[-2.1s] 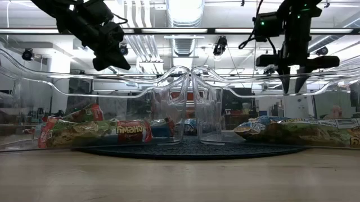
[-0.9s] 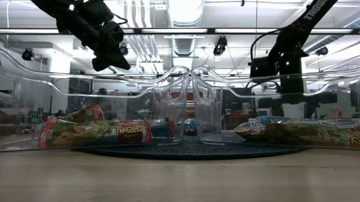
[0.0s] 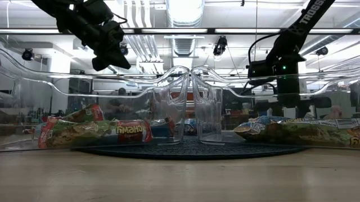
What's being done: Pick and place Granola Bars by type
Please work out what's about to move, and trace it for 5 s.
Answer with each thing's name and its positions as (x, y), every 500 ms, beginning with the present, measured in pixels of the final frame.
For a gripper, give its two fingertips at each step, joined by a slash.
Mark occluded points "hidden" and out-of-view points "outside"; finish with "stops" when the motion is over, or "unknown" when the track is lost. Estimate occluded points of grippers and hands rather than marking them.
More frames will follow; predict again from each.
yellow-ended granola bar: hidden hidden (274, 103) (261, 76) (266, 61) (283, 42) (296, 42) (316, 79) (319, 117) stops
robot's left gripper: (129, 66)/(129, 66) (129, 66)/(129, 66) (129, 66)/(129, 66) (129, 67)/(129, 67) (129, 67)/(129, 67) (129, 67)/(129, 67) (129, 67)/(129, 67) (129, 67)/(129, 67) (129, 67)/(129, 67) (134, 62)/(136, 56) (131, 72)/(133, 68)
robot's right gripper: (288, 133)/(297, 132) (288, 129)/(293, 129) (271, 106)/(275, 106) (251, 78)/(255, 81) (255, 66)/(258, 70) (268, 47)/(272, 52) (283, 44)/(286, 50) (305, 71)/(311, 81) (291, 68)/(301, 84) (282, 70)/(291, 84) (275, 72)/(284, 85)

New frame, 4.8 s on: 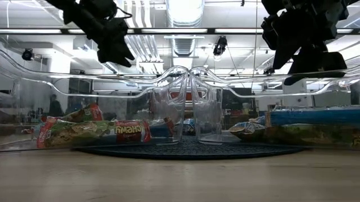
robot's left gripper: (130, 65)/(133, 59) (128, 89)/(129, 88) (126, 93)/(127, 92) (121, 95)/(119, 96) (118, 105)/(116, 105) (119, 111)/(118, 111) (119, 111)/(117, 112) (119, 112)/(117, 112) (120, 112)/(120, 113) (115, 109)/(123, 111) (117, 110)/(126, 111)
robot's right gripper: (276, 71)/(286, 85) (265, 53)/(273, 69) (269, 31)/(272, 40) (251, 13)/(251, 13) (253, 22)/(253, 22) (253, 22)/(253, 22) (251, 22)/(251, 22) (246, 18)/(246, 18) (242, 14)/(242, 14) stops

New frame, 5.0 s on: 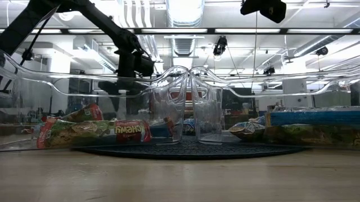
red-ended granola bar: hidden hidden hidden hidden hidden hidden hidden (120, 100) (134, 66) (119, 27) (106, 47)
robot's left gripper: (117, 110)/(126, 111) (128, 112)/(127, 111) (116, 120)/(113, 121) (122, 121)/(120, 123) (120, 127)/(117, 130) (115, 128)/(115, 128) (114, 116)/(114, 116) (122, 92)/(122, 92) (143, 55)/(143, 55) outside (109, 4)/(108, 2)
robot's right gripper: (242, 14)/(242, 14) (242, 14)/(242, 14) (243, 14)/(243, 14) (243, 14)/(243, 14) (243, 14)/(243, 14) (241, 17)/(241, 17) (241, 17)/(241, 17) (241, 18)/(241, 19) stops

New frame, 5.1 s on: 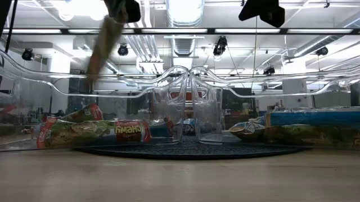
red-ended granola bar: (103, 50) (117, 130) stops
robot's left gripper: (109, 11)/(107, 7) (104, 26)/(98, 15) (106, 23)/(106, 23) (146, 2)/(146, 2) (147, 1)/(147, 1) outside outside outside outside (111, 6)/(111, 5) (108, 19)/(108, 19)
robot's right gripper: (240, 20)/(240, 20) (241, 19)/(241, 19) (241, 19)/(241, 19) (241, 19)/(241, 19) (239, 21)/(239, 21) (219, 14)/(219, 14) outside outside (272, 9)/(272, 9) (283, 9)/(283, 9) (282, 18)/(282, 18)

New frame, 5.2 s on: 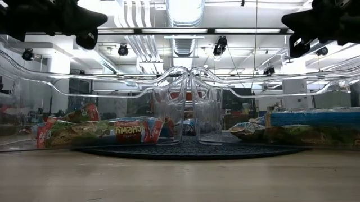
robot's left gripper: (106, 16)/(106, 16) (99, 23)/(99, 22) (94, 28)/(94, 28) (94, 32)/(93, 32) (93, 41)/(93, 41) (92, 45)/(92, 45) (92, 49)/(91, 49) (90, 60)/(89, 60) (96, 70)/(96, 70) (98, 63)/(98, 63) (95, 61)/(95, 61)
robot's right gripper: (282, 20)/(282, 20) (286, 25)/(286, 25) (289, 25)/(289, 25) (290, 28)/(290, 28) (290, 35)/(290, 35) (291, 42)/(290, 42) (291, 44)/(291, 44) (290, 51)/(290, 51) stops

